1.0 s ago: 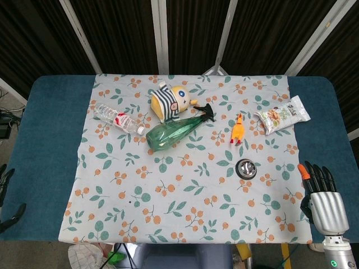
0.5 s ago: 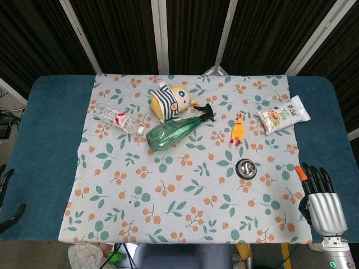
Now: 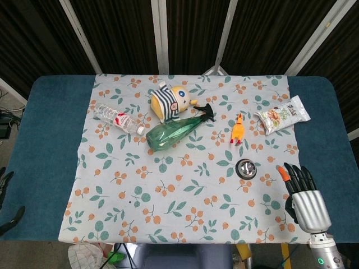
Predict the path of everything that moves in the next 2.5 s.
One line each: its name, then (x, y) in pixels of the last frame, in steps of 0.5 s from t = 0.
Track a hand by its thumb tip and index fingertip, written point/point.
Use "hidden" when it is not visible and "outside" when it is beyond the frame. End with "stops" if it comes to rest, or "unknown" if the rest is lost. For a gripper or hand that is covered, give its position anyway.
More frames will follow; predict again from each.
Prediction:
right robot hand: (292, 197)/(279, 168) (266, 179)/(253, 154) (256, 175)/(245, 153) (253, 176)/(243, 154) (261, 168)/(248, 144) (286, 186)/(273, 156)

